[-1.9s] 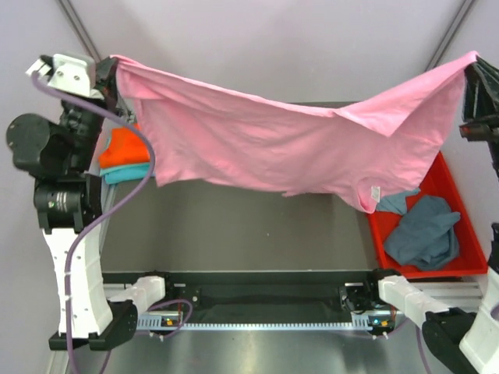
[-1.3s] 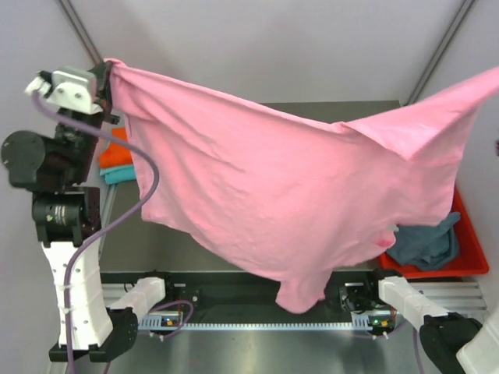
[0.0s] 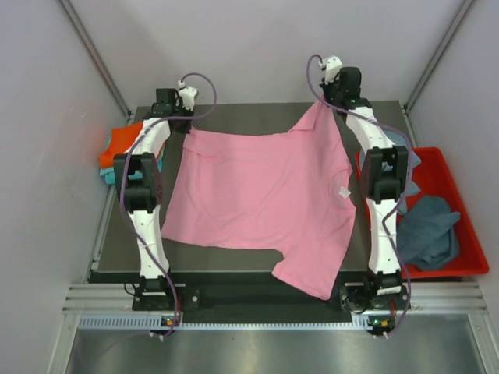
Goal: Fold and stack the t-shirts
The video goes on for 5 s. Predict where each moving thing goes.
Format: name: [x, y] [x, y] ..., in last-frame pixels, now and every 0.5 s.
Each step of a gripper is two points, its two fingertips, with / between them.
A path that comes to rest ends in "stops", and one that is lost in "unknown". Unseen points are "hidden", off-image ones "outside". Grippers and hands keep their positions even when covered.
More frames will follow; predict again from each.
robot's left gripper: [190, 128]/[190, 128] [180, 129]/[180, 129] [178, 126]/[178, 126] [170, 116]/[183, 118] [177, 121]/[187, 122] [178, 125]/[186, 125] [183, 127]/[184, 127] [183, 127]/[183, 127] [178, 109]/[178, 109] [178, 131]/[178, 131] [171, 132]/[171, 132]
robot's right gripper: [326, 95]/[326, 95] [317, 94]/[317, 94] [318, 88]/[318, 88] [319, 88]/[320, 88] [318, 89]/[319, 89] [315, 93]/[315, 93] [312, 94]/[313, 94] [315, 93]/[315, 93] [323, 82]/[323, 82] [328, 109]/[329, 109] [336, 120]/[337, 120]

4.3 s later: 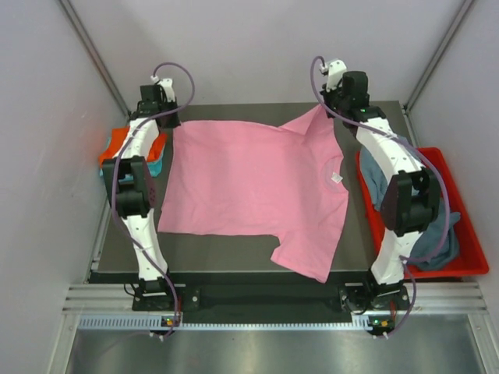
pink t-shirt: [260, 187] [261, 192] [261, 202] stops
robot's left gripper: [178, 122]/[178, 122] [171, 133]/[171, 133] [174, 145]/[174, 145] [175, 162]/[175, 162] [168, 170]/[172, 169] [174, 164]/[178, 163] [167, 176]/[172, 174] [173, 181]/[174, 180] [170, 182]/[170, 182] [164, 185]/[166, 184] [167, 184]/[171, 182]
robot's right gripper: [327, 103]/[327, 103] [334, 115]/[335, 115] [338, 141]/[339, 141] [337, 166]/[337, 166] [329, 177]/[342, 172] [316, 162]/[328, 156] [295, 156]/[307, 148] [295, 156]/[307, 148] [296, 157]/[307, 149] [297, 165]/[308, 157] [298, 199]/[307, 188]

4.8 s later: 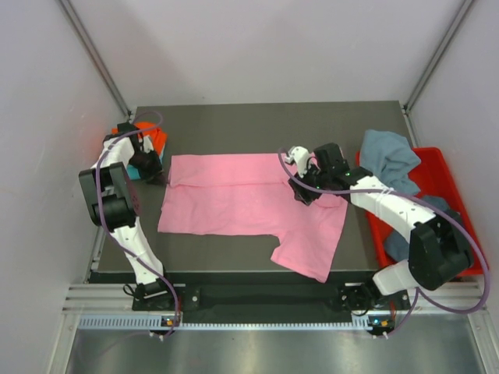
robot's right gripper: [296, 196]/[305, 185] [298, 198]/[307, 187] [296, 202]/[303, 192] [296, 203]/[302, 194] [301, 197]/[307, 188] [303, 196]/[307, 189] [304, 194]/[308, 188] [306, 192]/[307, 190] [306, 192]/[308, 188] [307, 191]/[307, 190] [298, 185]/[298, 184]

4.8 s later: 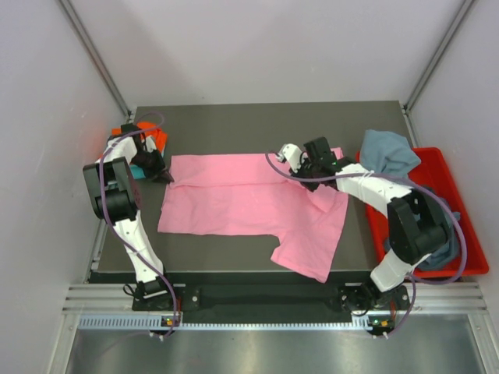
robot's left gripper: [171, 182]/[173, 181] [171, 182]/[173, 181] [172, 180]/[174, 179] [172, 156]/[174, 155] [179, 164]/[181, 163] [179, 164]/[181, 162] [179, 164]/[181, 163] [180, 158]/[182, 157] [179, 152]/[183, 151] [167, 153]/[173, 152] [172, 158]/[178, 157]
robot's right gripper: [303, 183]/[304, 183] [294, 203]/[298, 196] [336, 178]/[344, 176] [335, 156]/[343, 155] [336, 153]/[343, 152] [336, 160]/[342, 158] [336, 153]/[337, 153] [336, 149]/[336, 149] stops

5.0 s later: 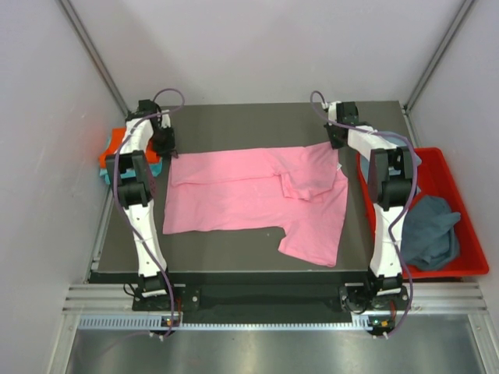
pink t-shirt: [263, 197] [262, 192] [262, 186] stops
robot's left gripper: [173, 158]/[177, 157] [178, 151]/[178, 151] [184, 140]/[184, 140] [172, 142]/[178, 141] [167, 164]/[172, 162] [177, 187]/[182, 185] [179, 189]/[184, 187] [180, 187]/[185, 185] stops
robot's right gripper: [335, 145]/[335, 145] [335, 145]/[336, 145] [336, 140]/[336, 140] [337, 132]/[349, 127] [289, 143]/[294, 139] [285, 180]/[287, 178] [279, 182]/[280, 181] [282, 184]/[283, 183] [283, 186]/[283, 186] [278, 183]/[285, 176] [280, 187]/[285, 182]

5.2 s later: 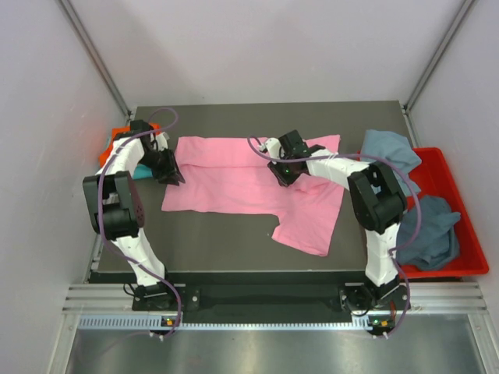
pink t-shirt: [262, 184] [262, 184] [261, 185] [261, 185] [261, 185] [261, 185] [261, 185] [261, 185] [267, 180] stops
robot's left gripper: [180, 184]/[184, 182] [181, 184]/[185, 182] [181, 183]/[186, 180] [178, 164]/[183, 162] [182, 159]/[187, 157] [183, 162]/[188, 160] [185, 164]/[189, 162] [183, 165]/[188, 162] [184, 168]/[188, 166] [176, 156]/[182, 154] [180, 152]/[184, 151]
robot's right gripper: [281, 184]/[284, 181] [280, 183]/[281, 182] [270, 190]/[275, 184] [294, 152]/[305, 146] [320, 131]/[331, 129] [327, 134]/[338, 132] [333, 147]/[343, 144] [334, 142]/[334, 142] [342, 132]/[342, 132] stops

